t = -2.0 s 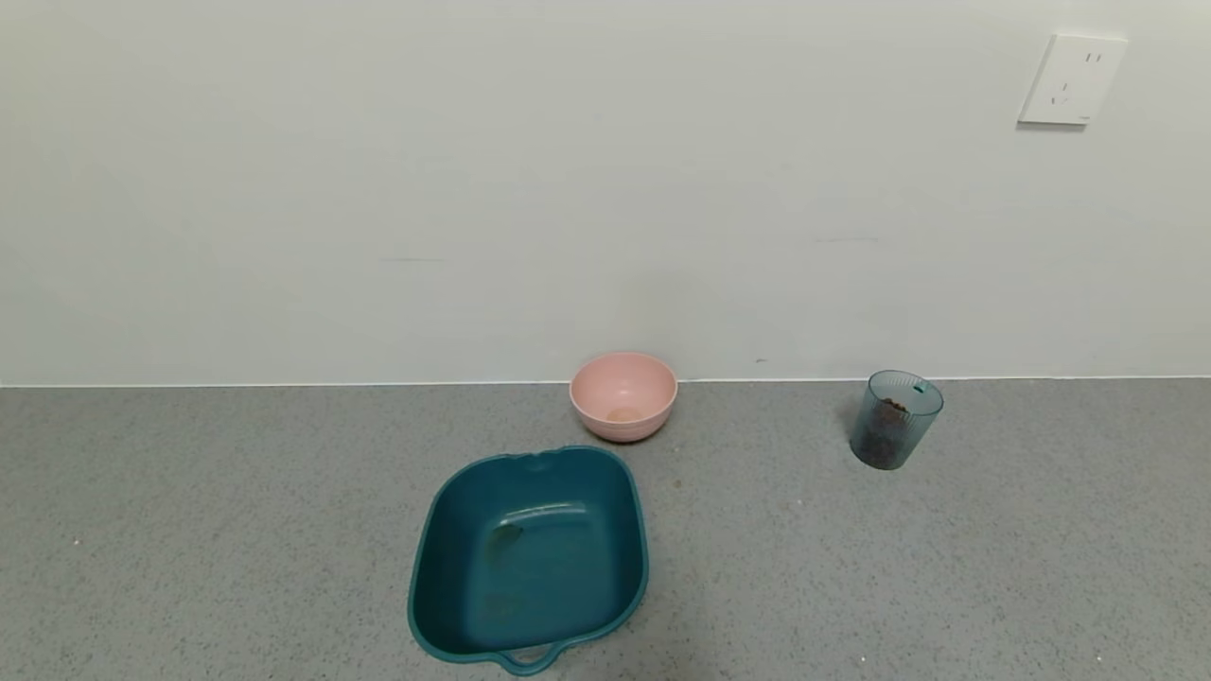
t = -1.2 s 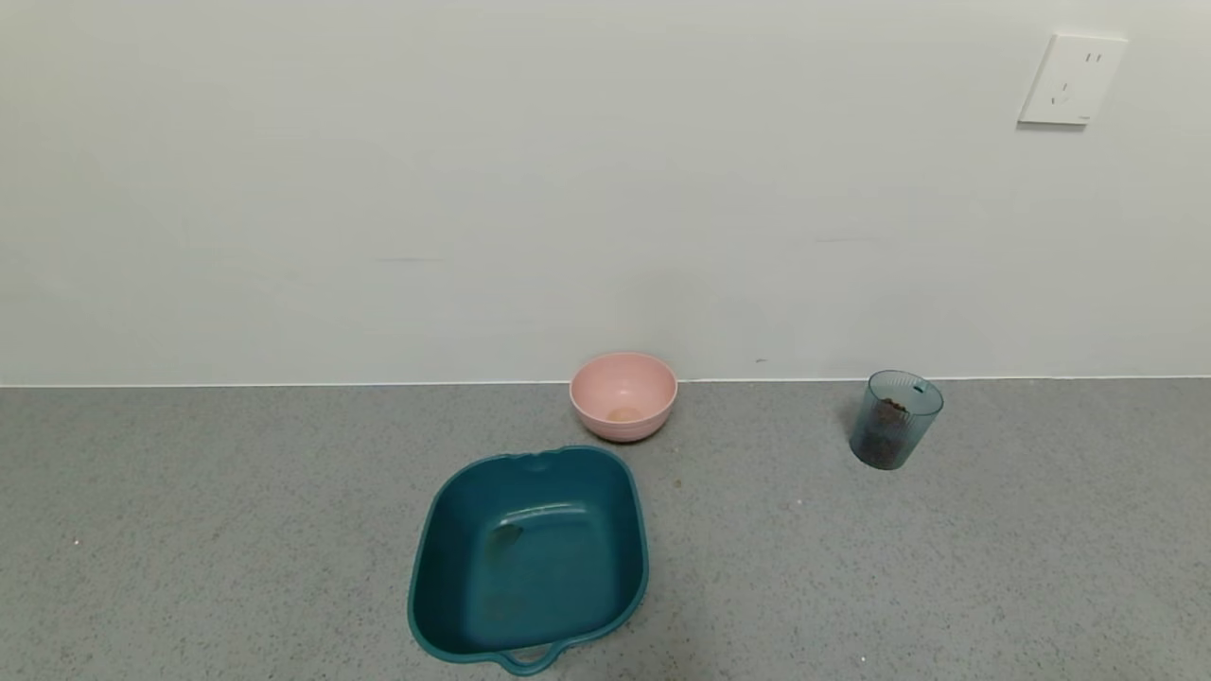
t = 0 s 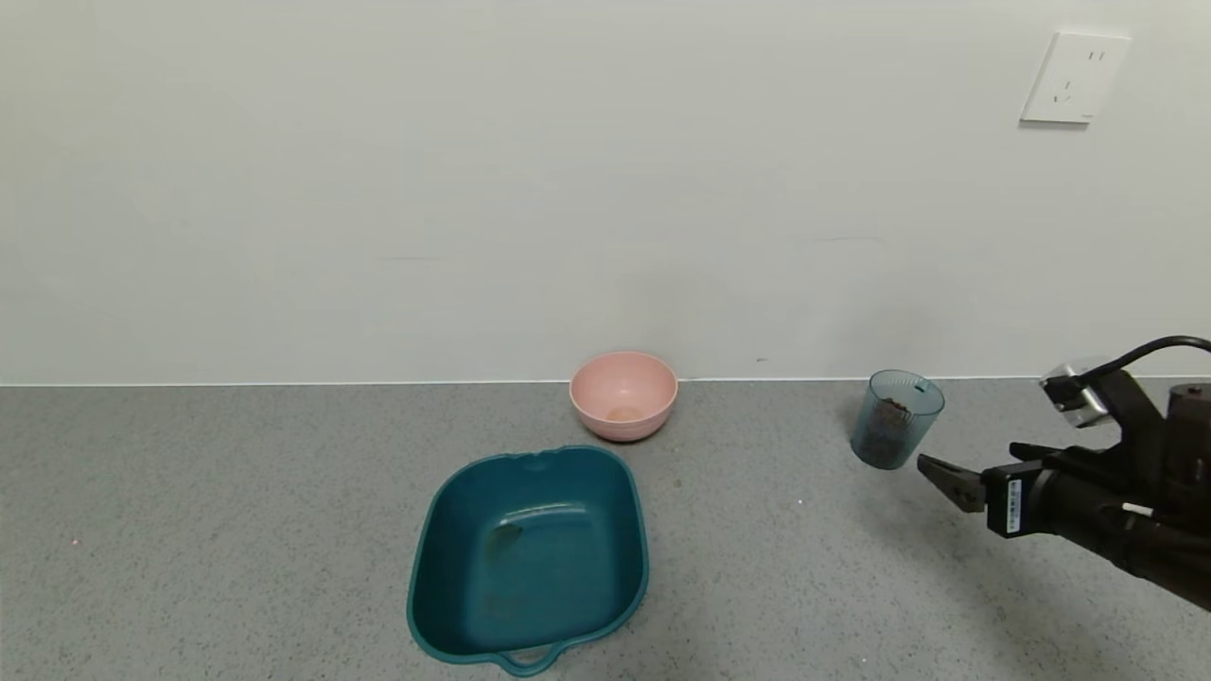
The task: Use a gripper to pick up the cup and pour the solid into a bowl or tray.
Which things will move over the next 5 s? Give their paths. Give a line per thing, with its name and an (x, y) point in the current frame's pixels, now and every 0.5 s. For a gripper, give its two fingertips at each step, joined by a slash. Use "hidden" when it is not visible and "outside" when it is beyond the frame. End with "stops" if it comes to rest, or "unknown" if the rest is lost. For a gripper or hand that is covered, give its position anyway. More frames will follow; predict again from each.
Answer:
translucent blue ribbed cup: (895, 420) (895, 420) (895, 420) (895, 420) (895, 420) (895, 420) (894, 420) (890, 418) (893, 416) (900, 404) (893, 363)
brown coffee beans: (885, 433) (885, 433) (885, 433) (885, 433) (885, 433) (885, 433) (885, 433) (882, 431) (886, 429) (893, 419) (887, 381)
robot's right gripper: (935, 458)/(1025, 445) (884, 476)/(964, 465) (865, 463)/(941, 459) (857, 443)/(930, 442) (855, 421)/(929, 422) (851, 415)/(922, 418) (851, 411)/(918, 414) (855, 412)/(912, 415) (857, 413)/(915, 415) (862, 403)/(922, 403) (852, 359)/(917, 351)

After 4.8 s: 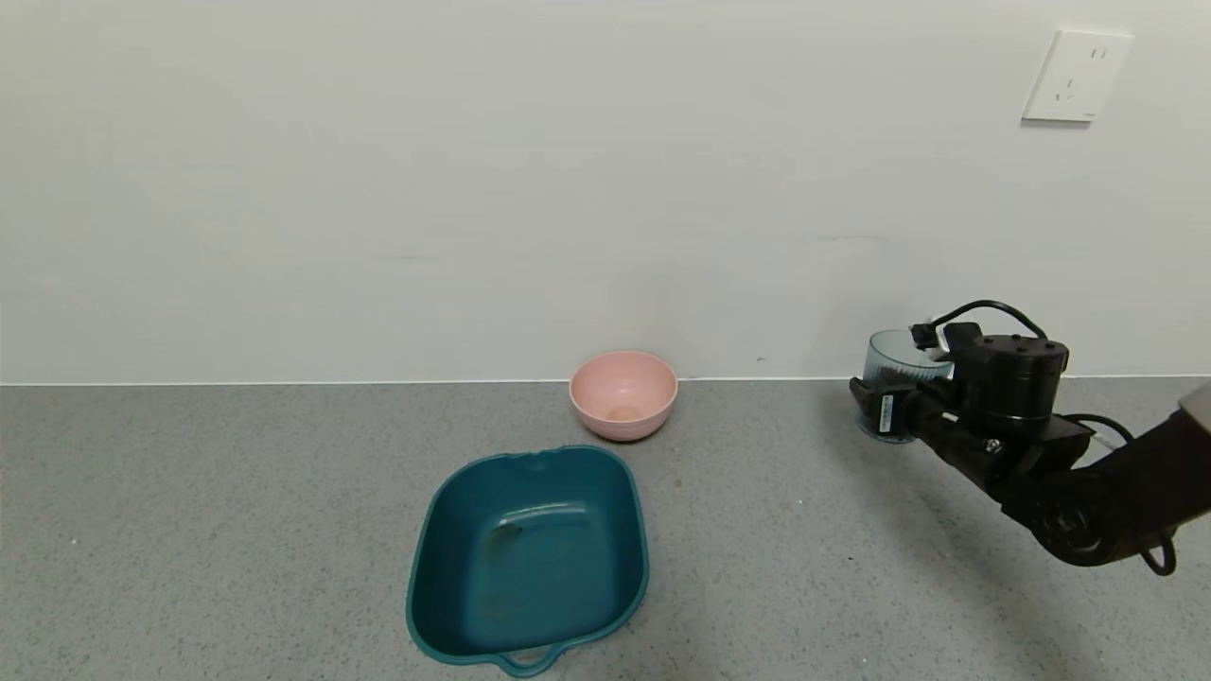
translucent blue ribbed cup: (904, 386) (874, 333) (812, 333) (755, 354) (706, 394) (670, 425) (636, 454) (621, 473) (606, 491) (599, 503) (598, 508)
brown coffee beans: (897, 403) (871, 352) (817, 354) (764, 371) (716, 406) hidden hidden hidden hidden hidden (573, 549)
robot's right gripper: (859, 380)/(921, 377) (826, 333)/(893, 315) (767, 344)/(832, 309) (720, 368)/(777, 317) (684, 417)/(728, 352) (655, 441)/(688, 370) (648, 458)/(669, 383) (630, 483)/(642, 407) (640, 491)/(642, 415) (641, 494)/(632, 419) (642, 498)/(622, 425)

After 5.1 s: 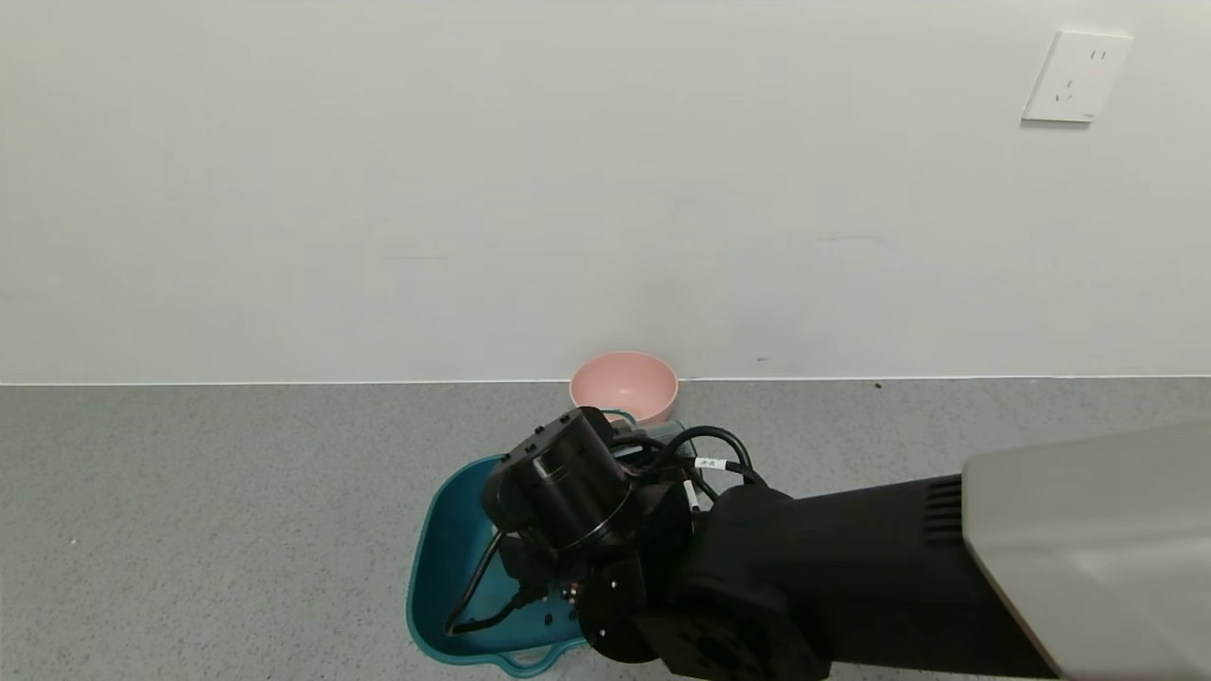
translucent blue ribbed cup: (598, 509) (598, 509) (596, 509) (593, 509) (591, 510) (590, 511) (591, 510) (596, 506) (600, 495) (603, 473) (651, 427)
brown coffee beans: (573, 549) (550, 582) stops
robot's right gripper: (643, 498)/(621, 426) (646, 497)/(617, 427) (644, 502)/(611, 433) (643, 502)/(606, 434) (643, 504)/(605, 436) (644, 504)/(605, 437) (644, 503)/(605, 436) (648, 499)/(612, 430) (637, 499)/(616, 425) (638, 475)/(641, 396) (651, 432)/(687, 363)

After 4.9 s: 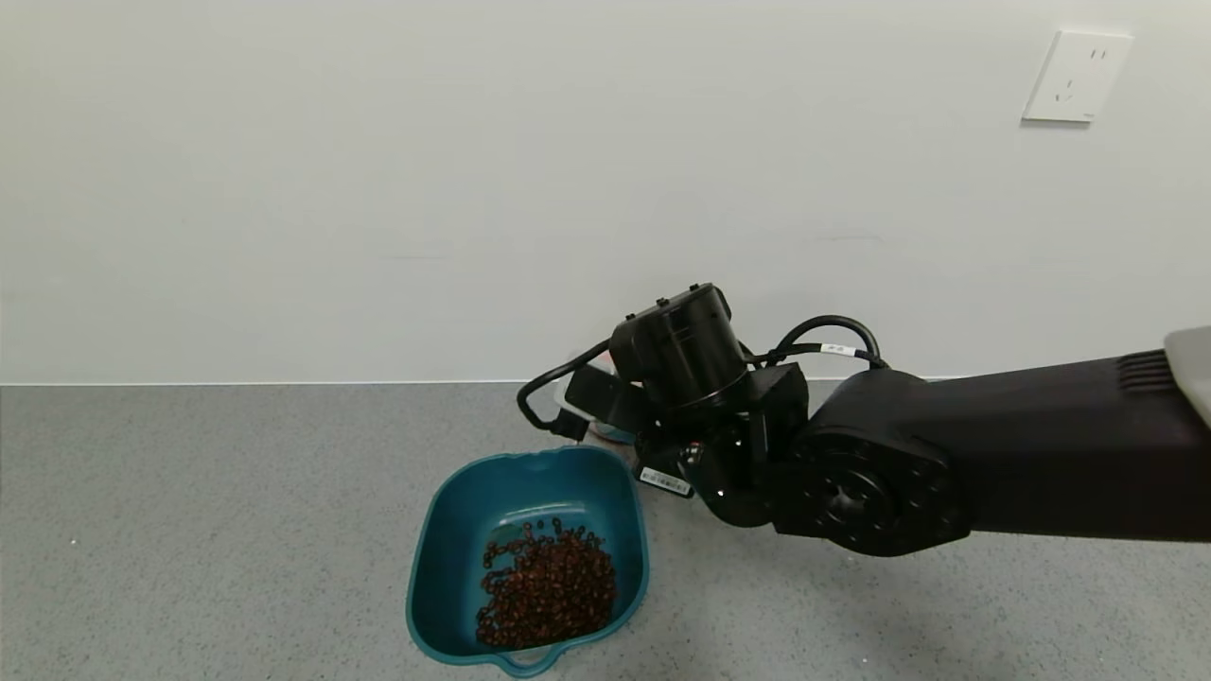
translucent blue ribbed cup: (645, 429) (691, 412) (739, 391) (784, 376) (789, 395) (767, 413) (748, 426) stops
robot's right gripper: (649, 437)/(681, 366) (661, 420)/(722, 371) (691, 402)/(763, 373) (740, 384)/(812, 368) (752, 400)/(817, 389) (738, 418)/(798, 408) (718, 423)/(774, 414) (710, 429)/(771, 418) (710, 432)/(777, 419) (715, 453)/(785, 434) (762, 459)/(843, 433)

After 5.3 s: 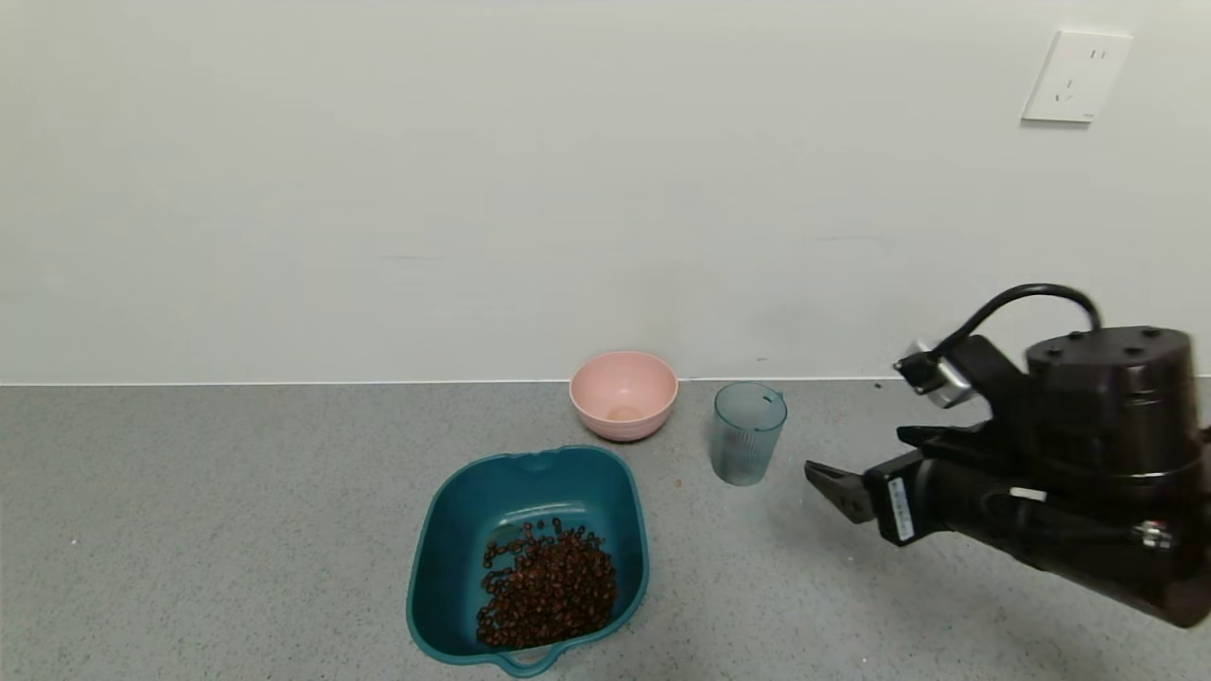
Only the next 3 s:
robot's right gripper: (817, 469)/(906, 433) (1031, 507)/(1150, 445) outside outside outside outside outside

